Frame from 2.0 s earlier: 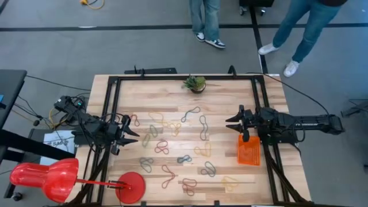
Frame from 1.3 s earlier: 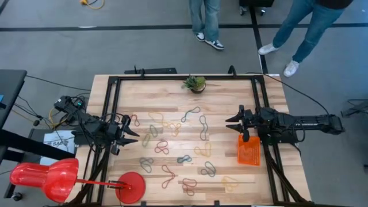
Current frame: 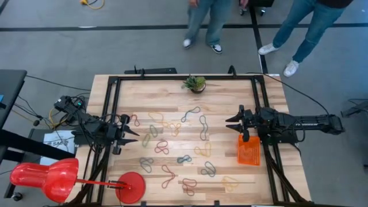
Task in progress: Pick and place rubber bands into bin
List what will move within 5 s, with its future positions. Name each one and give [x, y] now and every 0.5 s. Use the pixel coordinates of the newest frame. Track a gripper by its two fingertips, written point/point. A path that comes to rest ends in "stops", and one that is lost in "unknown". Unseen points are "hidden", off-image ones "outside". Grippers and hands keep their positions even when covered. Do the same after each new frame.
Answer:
robot's left gripper: [139, 136]/[138, 141] [139, 137]/[138, 141] [139, 136]/[138, 140] [140, 124]/[140, 128] [140, 122]/[140, 126] [139, 119]/[140, 122] [135, 112]/[136, 115] [131, 105]/[132, 107] [126, 92]/[128, 95] [140, 107]/[142, 110] [143, 110]/[145, 113]
robot's right gripper: [226, 126]/[225, 121] [226, 126]/[225, 121] [226, 125]/[225, 121] [226, 121]/[226, 117] [227, 115]/[227, 111] [230, 113]/[230, 108] [232, 110]/[233, 105] [232, 107]/[233, 103] [226, 102]/[227, 97] [207, 113]/[209, 109] [203, 118]/[205, 114]

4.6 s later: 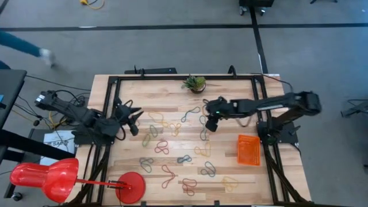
blue rubber band: [204, 128] [204, 128] [205, 126] [210, 122] hidden hidden hidden hidden [248, 153] stops
robot's right gripper: [205, 116]/[207, 112] [203, 118]/[205, 115] [204, 118]/[204, 118] [232, 121]/[232, 121] [254, 144]/[254, 144] [251, 149]/[252, 148] [227, 129]/[229, 127] [196, 115]/[197, 112] [183, 112]/[185, 109] [186, 117]/[187, 114] [188, 120]/[189, 117]

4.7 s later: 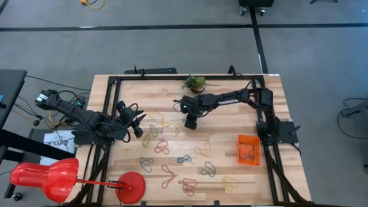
blue rubber band: hidden [190, 114] hidden hidden hidden hidden hidden [244, 146] stops
robot's right gripper: [188, 118]/[189, 115] [188, 121]/[189, 118] [190, 117]/[190, 117] [228, 129]/[228, 129] [251, 143]/[251, 143] [248, 148]/[249, 147] [232, 157]/[234, 154] [225, 182]/[226, 178] [222, 182]/[223, 179] [223, 184]/[225, 181] [223, 184]/[226, 182]

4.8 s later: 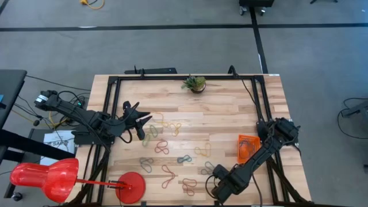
robot's left gripper: [151, 113]/[152, 116] [151, 116]/[152, 119] [153, 119]/[154, 122] [153, 120]/[155, 123] [154, 121]/[155, 124] [154, 121]/[155, 124] [154, 121]/[155, 124] [154, 121]/[155, 124] [155, 123]/[156, 126] [148, 120]/[150, 122] [157, 135]/[158, 137]
robot's right gripper: [224, 185]/[226, 182] [223, 183]/[226, 181] [219, 171]/[219, 171] [228, 165]/[228, 165] [252, 150]/[252, 150] [253, 146]/[254, 146] [241, 158]/[244, 155] [232, 174]/[236, 171] [220, 156]/[223, 153] [214, 132]/[217, 128] [209, 128]/[213, 124]

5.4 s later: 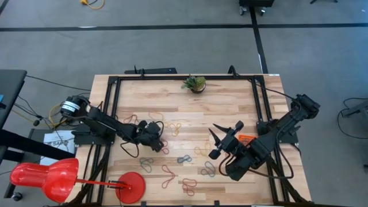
green rubber band: hidden hidden [189, 122] [191, 141] [190, 140] [189, 141] [189, 142] [189, 143] [191, 142] [193, 138] [194, 136]
robot's left gripper: [158, 133]/[159, 135] [175, 136]/[175, 136] [192, 129]/[192, 129] [189, 142]/[189, 142] [189, 142]/[189, 142] [189, 141]/[189, 141] [190, 141]/[190, 141] [188, 143]/[188, 143] [188, 143]/[188, 143] [190, 140]/[190, 140] [190, 138]/[190, 138]
robot's right gripper: [209, 128]/[213, 124] [210, 125]/[214, 121] [229, 126]/[231, 122] [212, 133]/[214, 129] [193, 139]/[193, 134] [192, 143]/[192, 139] [191, 141]/[192, 136] [192, 144]/[192, 139] [192, 141]/[192, 137] stops

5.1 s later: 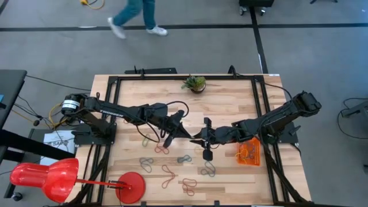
robot's left gripper: [190, 137]/[190, 137] [192, 133]/[191, 135] [191, 128]/[190, 132] [191, 128]/[190, 132] [191, 127]/[190, 131] stops
robot's right gripper: [190, 141]/[190, 139] [192, 137]/[192, 137] [215, 139]/[215, 139] [239, 154]/[239, 154] [242, 151]/[243, 150] [242, 153]/[246, 151] [240, 153]/[244, 150] [238, 154]/[240, 150] [233, 148]/[235, 145] [234, 146]/[235, 146] [236, 149]/[236, 149]

